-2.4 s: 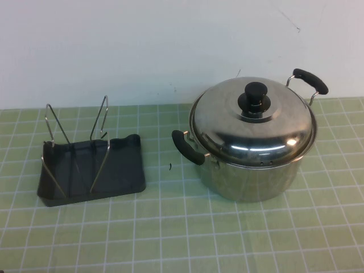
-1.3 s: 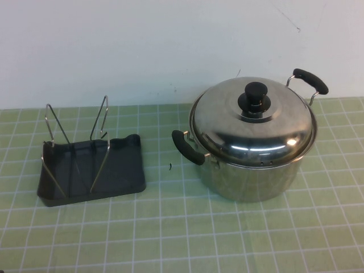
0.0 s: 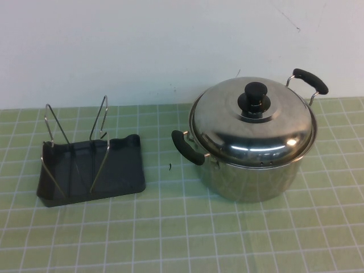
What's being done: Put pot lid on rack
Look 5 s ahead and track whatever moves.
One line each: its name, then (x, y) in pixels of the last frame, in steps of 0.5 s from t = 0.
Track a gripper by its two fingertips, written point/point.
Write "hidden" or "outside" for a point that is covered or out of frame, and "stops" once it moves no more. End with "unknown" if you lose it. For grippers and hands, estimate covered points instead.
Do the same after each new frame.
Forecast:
steel pot lid with black knob: (253, 121) (253, 121) (253, 121) (253, 121) (253, 121) (253, 121) (241, 87) (197, 86) (105, 168) (74, 194) (45, 197)
left gripper: outside outside outside outside outside outside outside outside (22, 216)/(4, 213) (15, 217)/(5, 221) outside
right gripper: outside outside outside outside outside (241, 97)/(257, 81) (232, 59)/(247, 41) (191, 55)/(202, 31) (87, 143)/(97, 99) (61, 164)/(74, 121) (55, 138)/(77, 82)

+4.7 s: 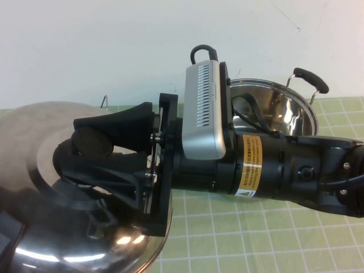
steel pot lid with black knob: (63, 199) (34, 196) (17, 142) (71, 92) (95, 111) (95, 122) (89, 126) (84, 130) (81, 132) stops
black lid rack with wire supports: (91, 164) (91, 164) (91, 164) (91, 164) (93, 164) (99, 165) stops
left gripper: (14, 218)/(6, 222) outside (20, 86)/(13, 82) (81, 42)/(74, 37) (110, 63)/(100, 53) (108, 75)/(99, 65) (86, 68)/(79, 59) (64, 61)/(59, 53) (51, 57)/(47, 49) outside outside
right gripper: (60, 162)/(74, 124) (52, 123)/(79, 54) (75, 119)/(82, 82) (135, 208)/(133, 192) (152, 229)/(149, 214) (152, 224)/(149, 210) (153, 200)/(152, 186) (155, 176)/(154, 163) (193, 97)/(194, 89) outside outside

